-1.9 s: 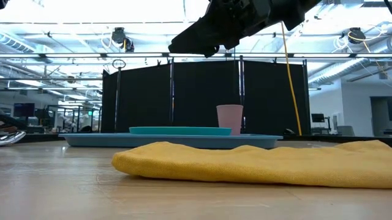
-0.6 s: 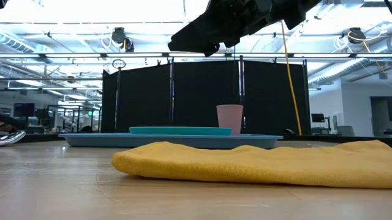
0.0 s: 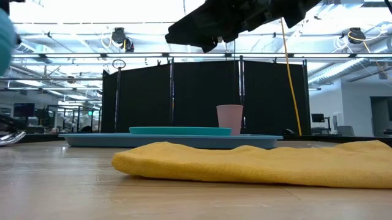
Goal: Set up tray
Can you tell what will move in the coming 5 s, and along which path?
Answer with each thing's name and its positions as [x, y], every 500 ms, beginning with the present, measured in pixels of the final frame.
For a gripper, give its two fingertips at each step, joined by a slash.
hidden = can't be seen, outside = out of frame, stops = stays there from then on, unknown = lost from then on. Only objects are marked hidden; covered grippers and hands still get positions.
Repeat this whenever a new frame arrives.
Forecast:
teal bowl: [3, 43] [32, 64] [73, 63] [115, 62] [150, 74] [170, 87] [174, 100] [177, 109] [179, 112] stops
left gripper: outside [40, 61]/[47, 59] [74, 63]/[80, 61] [103, 66]/[109, 63] [135, 77]/[140, 74] [153, 88]/[157, 85] [158, 100]/[162, 97] [161, 109]/[165, 106] [163, 111]/[167, 109] stops

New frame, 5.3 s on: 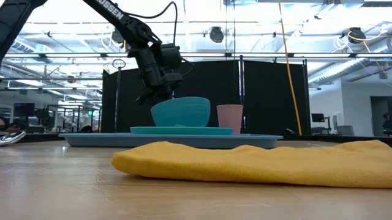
left gripper: [164, 117]/[168, 115] [162, 117]/[167, 115] [160, 117]/[169, 115] [160, 113]/[172, 112] [159, 101]/[170, 99] [155, 77]/[163, 74] [150, 53]/[155, 50] [138, 40]/[145, 33] [113, 45]/[129, 28] [118, 58]/[126, 52] [124, 84]/[134, 78]

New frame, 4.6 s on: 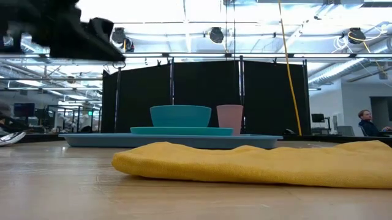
yellow cloth napkin: [262, 166] [262, 166] [262, 166] [262, 166] [262, 166] [262, 166] [263, 166] [265, 165] [265, 164] [227, 160] [188, 156]
left gripper: [121, 61]/[126, 58] [125, 90]/[136, 83] [111, 125]/[136, 100] [95, 154]/[137, 111] [77, 169]/[136, 118] [106, 174]/[156, 126] [132, 177]/[170, 136] [146, 175]/[162, 150] [151, 172]/[155, 156] [124, 156]/[128, 143] [97, 139]/[102, 129]

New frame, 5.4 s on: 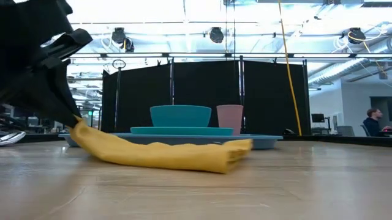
yellow cloth napkin: [158, 153] [143, 151] [129, 141] [117, 131] [122, 130] [125, 129] [125, 129] [128, 126] [132, 122] [133, 114] [127, 100]
left gripper: [75, 125]/[81, 119] [63, 129]/[69, 122] [65, 108]/[70, 100] [75, 84]/[80, 76] [91, 84]/[96, 77] [95, 83]/[100, 76] [96, 83]/[100, 76] [89, 81]/[92, 72] [75, 80]/[77, 70] [68, 75]/[71, 65] [66, 68]/[69, 59]
right gripper: outside outside outside [206, 95]/[205, 87] [208, 151]/[196, 132] [204, 168]/[195, 140] [192, 166]/[188, 145] [202, 161]/[200, 151] [211, 136]/[211, 127] [202, 90]/[203, 83] [185, 55]/[186, 50]

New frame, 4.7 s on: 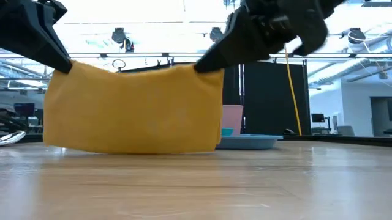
yellow cloth napkin: [133, 110] [123, 94] [112, 77] [112, 77] [113, 77] [114, 77] [118, 81] [121, 84] [122, 92] [123, 98] [121, 98]
left gripper: [68, 71]/[70, 61] [64, 66]/[67, 57] [60, 61]/[64, 54] [68, 61]/[72, 55] [77, 61]/[80, 56] [84, 63]/[86, 60] [86, 75]/[89, 72] [91, 80]/[94, 76] [93, 83]/[96, 79] [93, 83]/[96, 80] [102, 71]/[106, 67]
right gripper: [196, 69]/[198, 63] [177, 46]/[179, 41] [159, 23]/[160, 18] [153, 30]/[153, 26] [146, 37]/[146, 34] [142, 44]/[141, 41] [143, 49]/[143, 46] [145, 52]/[144, 49] [144, 59]/[143, 56] [142, 62]/[141, 59] [139, 60]/[138, 57]

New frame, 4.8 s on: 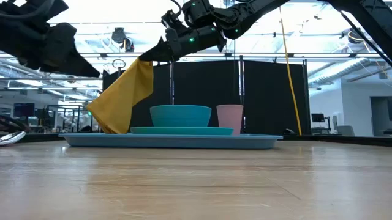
yellow cloth napkin: [122, 98] [120, 98] [118, 98] [116, 98] [115, 97] [112, 95] [113, 91] [114, 87] [115, 84] [110, 82] [106, 80]
left gripper: [97, 78]/[100, 74] [109, 60]/[114, 57] [116, 49]/[122, 46] [117, 46]/[121, 43] [120, 43]/[124, 39] [121, 51]/[127, 47] [121, 54]/[127, 48] [120, 57]/[127, 50] [120, 61]/[127, 51] [116, 59]/[121, 52] [112, 58]/[115, 53]
right gripper: [140, 60]/[139, 57] [138, 60]/[137, 57] [136, 59]/[135, 56] [134, 57]/[132, 53] [132, 55]/[130, 51] [127, 51]/[126, 47] [126, 49]/[125, 45] [125, 47]/[124, 43] [124, 45]/[123, 42] stops

